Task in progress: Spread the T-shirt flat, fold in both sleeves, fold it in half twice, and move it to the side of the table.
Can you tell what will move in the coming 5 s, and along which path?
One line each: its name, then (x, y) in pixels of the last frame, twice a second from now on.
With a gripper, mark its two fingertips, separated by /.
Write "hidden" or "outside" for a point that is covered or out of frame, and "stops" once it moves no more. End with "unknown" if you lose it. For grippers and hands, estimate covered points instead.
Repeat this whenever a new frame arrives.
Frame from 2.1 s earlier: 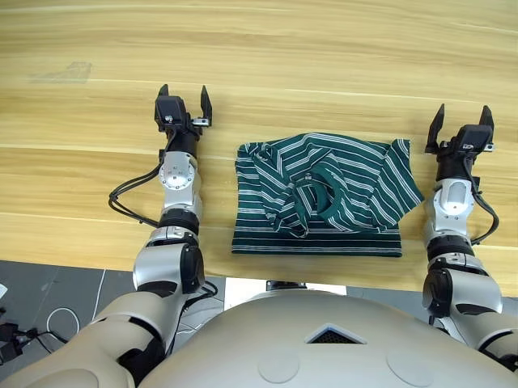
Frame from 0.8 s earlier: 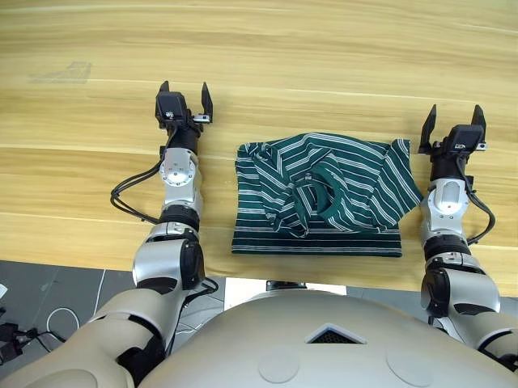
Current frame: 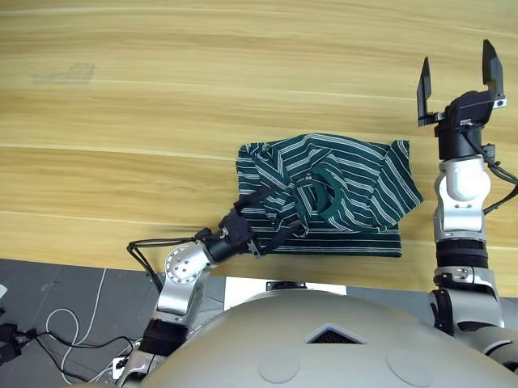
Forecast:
left gripper: (275, 188)/(299, 226) (283, 211)/(302, 247) (278, 203)/(296, 240) (270, 198)/(284, 237) (271, 206)/(276, 230) (266, 198)/(270, 213) (261, 185)/(263, 192) (262, 180)/(264, 185) (267, 185)/(269, 190) stops
right gripper: (427, 57)/(486, 40) (360, 175)/(397, 143) (334, 233)/(355, 200) (328, 237)/(345, 202) (324, 236)/(343, 202) (331, 238)/(351, 204) (341, 239)/(362, 207) (343, 237)/(362, 207) (352, 233)/(362, 213) (359, 232)/(361, 222) (366, 223)/(369, 215)

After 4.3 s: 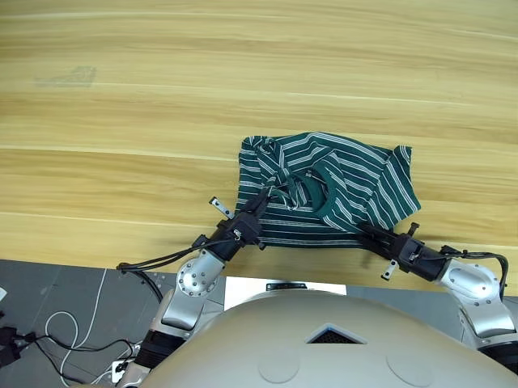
green striped T-shirt: (324, 192) (325, 190) (326, 187) (326, 188) (326, 191) (327, 191) (327, 191) (327, 191) (327, 191) (325, 188) (319, 182)
left gripper: (269, 188)/(271, 192) (266, 187)/(268, 191) (263, 186)/(266, 191) (261, 185)/(264, 190) (262, 187)/(265, 192) (264, 189)/(267, 193) (267, 190)/(269, 195) (268, 192)/(271, 196) (268, 192)/(271, 196) (264, 186)/(266, 190) (254, 171)/(257, 175)
right gripper: (356, 235)/(359, 225) (363, 227)/(366, 218) (370, 218)/(373, 211) (368, 221)/(372, 210) (359, 232)/(367, 213) (361, 229)/(373, 207) (362, 227)/(379, 200) (364, 224)/(380, 197) (367, 219)/(374, 202) (366, 209)/(370, 204) (355, 196)/(359, 191)

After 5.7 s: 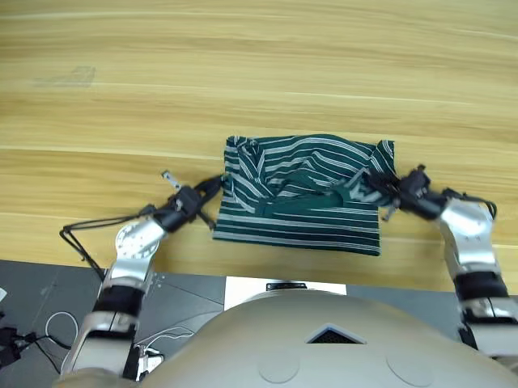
green striped T-shirt: (303, 192) (251, 0) (298, 108) (295, 148) (295, 151) (292, 149) (283, 142) (279, 151) (276, 158) (279, 162) (279, 162)
left gripper: (223, 175)/(226, 179) outside (222, 171)/(224, 175) (223, 224)/(224, 230) (201, 208)/(217, 224) (219, 159)/(244, 177) (214, 146)/(238, 168) (213, 158)/(237, 180) (210, 167)/(234, 190) (187, 167)/(207, 193) (126, 176)/(143, 197)
right gripper: (364, 178)/(367, 173) outside (391, 158)/(397, 154) (364, 217)/(372, 211) (371, 226)/(382, 204) (352, 197)/(365, 177) (346, 200)/(359, 179) (345, 199)/(358, 178) (342, 198)/(355, 177) (344, 190)/(359, 169) (385, 145)/(409, 125)

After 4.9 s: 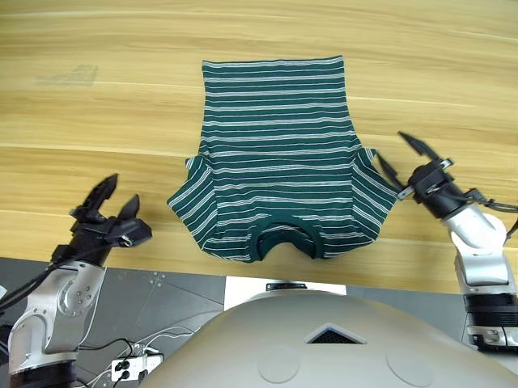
left gripper: (117, 173)/(137, 194) (160, 189)/(169, 211) (170, 198)/(176, 221) (171, 188)/(176, 212) (177, 187)/(180, 199) (174, 190)/(177, 194) (195, 183)/(197, 187) (217, 177)/(219, 186) (228, 176)/(237, 193) (197, 131)/(219, 152) (165, 87)/(202, 111)
right gripper: (376, 152)/(398, 132) (420, 118)/(450, 100) (433, 110)/(467, 94) (434, 119)/(467, 104) (438, 122)/(471, 108) (433, 128)/(465, 115) (420, 130)/(450, 117) (414, 130)/(444, 116) (410, 135)/(438, 121) (400, 162)/(423, 146) (390, 189)/(407, 172)

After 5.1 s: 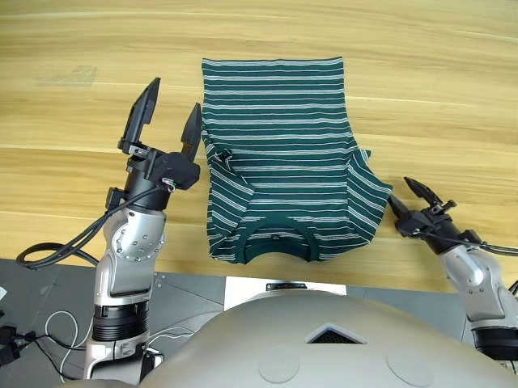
left gripper: (159, 78)/(198, 103) (164, 79)/(202, 104) (171, 83)/(209, 107) (179, 89)/(217, 112) (183, 93)/(219, 116) (191, 100)/(224, 121) (191, 102)/(223, 123) (190, 104)/(223, 124) (199, 110)/(230, 131) (207, 116)/(236, 135) (190, 116)/(218, 136)
right gripper: (388, 195)/(404, 177) (386, 196)/(398, 177) (388, 196)/(396, 181) (393, 191)/(395, 184) (390, 198)/(396, 179) (387, 198)/(388, 179) (381, 196)/(382, 183) (376, 193)/(376, 188) (346, 195)/(347, 190) (321, 201)/(321, 192) (334, 189)/(342, 171)

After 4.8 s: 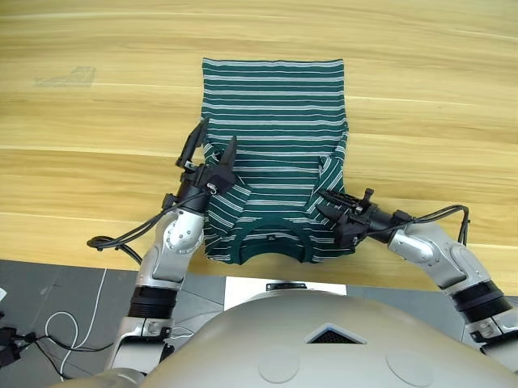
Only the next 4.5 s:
left gripper: (208, 117)/(236, 136) (163, 113)/(191, 136) (183, 175)/(194, 196) (207, 209)/(209, 230) (234, 226)/(232, 248) (241, 230)/(237, 253) (235, 226)/(231, 250) (233, 233)/(231, 244) (232, 231)/(231, 236) (236, 246)/(236, 251)
right gripper: (316, 206)/(317, 191) (362, 163)/(379, 141) (368, 198)/(377, 179) (365, 222)/(369, 204) (357, 239)/(358, 220) (353, 245)/(352, 226) (352, 245)/(349, 225) (349, 235)/(348, 225) (343, 238)/(342, 234) (350, 244)/(349, 240)

